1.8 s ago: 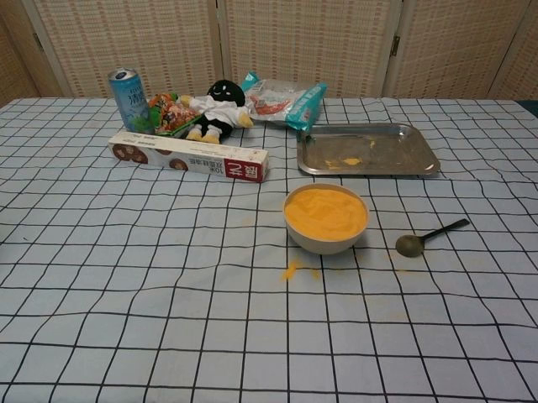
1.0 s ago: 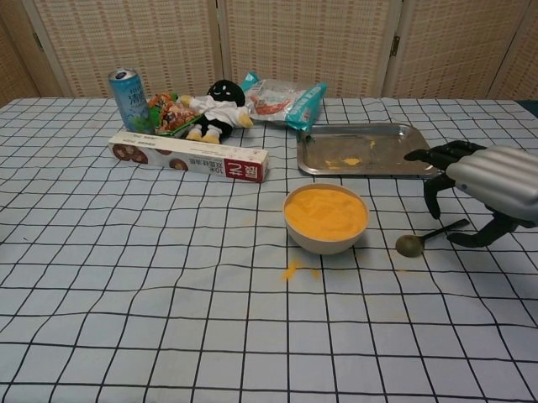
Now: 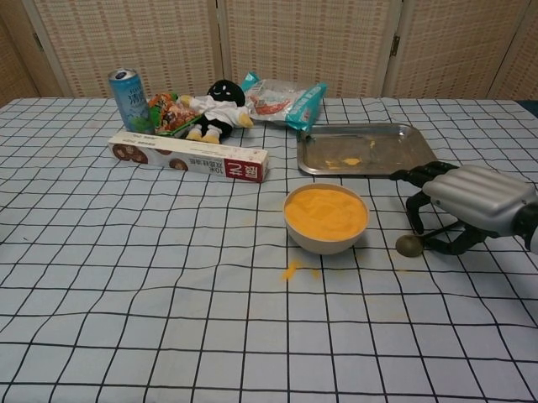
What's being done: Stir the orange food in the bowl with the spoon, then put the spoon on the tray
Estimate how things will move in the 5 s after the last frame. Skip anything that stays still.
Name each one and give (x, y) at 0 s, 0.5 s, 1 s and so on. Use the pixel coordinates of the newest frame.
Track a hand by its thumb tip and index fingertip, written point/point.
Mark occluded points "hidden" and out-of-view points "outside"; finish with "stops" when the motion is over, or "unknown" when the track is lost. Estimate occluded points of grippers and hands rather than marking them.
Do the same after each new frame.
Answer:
metal spoon: (429, 238) (430, 238) (425, 218) (387, 193) (350, 193) (335, 201) stops
five-fingered robot hand: (425, 243)/(420, 233) (427, 243)/(425, 236) (422, 224)/(421, 218) (384, 199)/(383, 192) (353, 194)/(343, 183) (362, 186)/(347, 172) (382, 179)/(371, 166) (377, 182)/(369, 171) (371, 183)/(366, 174) (370, 184)/(367, 176) (371, 185)/(370, 178)

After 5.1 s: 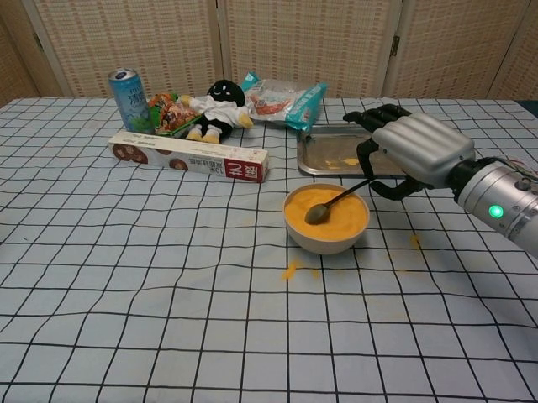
metal spoon: (336, 201) (331, 196) (336, 199) (354, 176) (335, 180) (337, 201) (346, 185) (339, 182) (340, 195) (348, 193) (365, 198)
five-fingered robot hand: (372, 185)/(371, 178) (371, 186)/(372, 180) (377, 191)/(379, 186) (399, 175)/(398, 169) (382, 172)/(380, 168) (380, 191)/(380, 185) (390, 172)/(390, 166) (382, 165)/(381, 159) (382, 174)/(380, 168) (391, 171)/(390, 165) (409, 174)/(409, 168)

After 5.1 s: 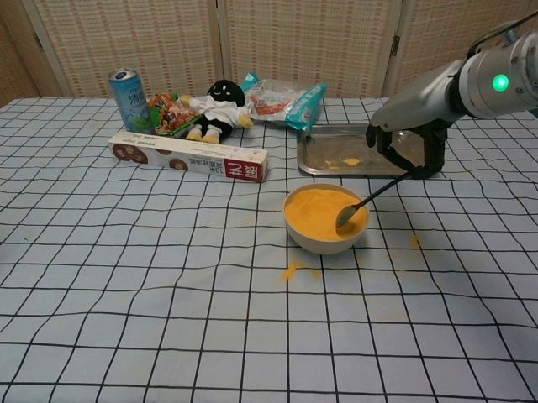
metal spoon: (369, 199) (358, 207) (331, 195) (346, 184) (376, 201) (355, 204) (334, 194) (321, 177) (328, 190) (347, 195) (339, 151)
five-fingered robot hand: (414, 175)/(414, 170) (398, 181)/(395, 175) (366, 169)/(363, 163) (389, 162)/(388, 156) (420, 178)/(419, 172) (394, 178)/(393, 173) (371, 169)/(370, 163) (363, 158)/(362, 152) (369, 170)/(368, 164) (390, 173)/(388, 167) (384, 142)/(384, 135)

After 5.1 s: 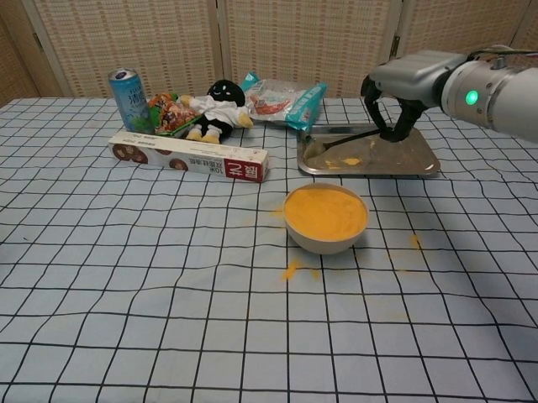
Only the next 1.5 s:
metal spoon: (337, 143) (347, 144) (344, 165) (344, 165)
five-fingered robot hand: (382, 135)/(383, 128) (385, 143)/(387, 137) (380, 143)/(362, 111) (432, 157)/(403, 100)

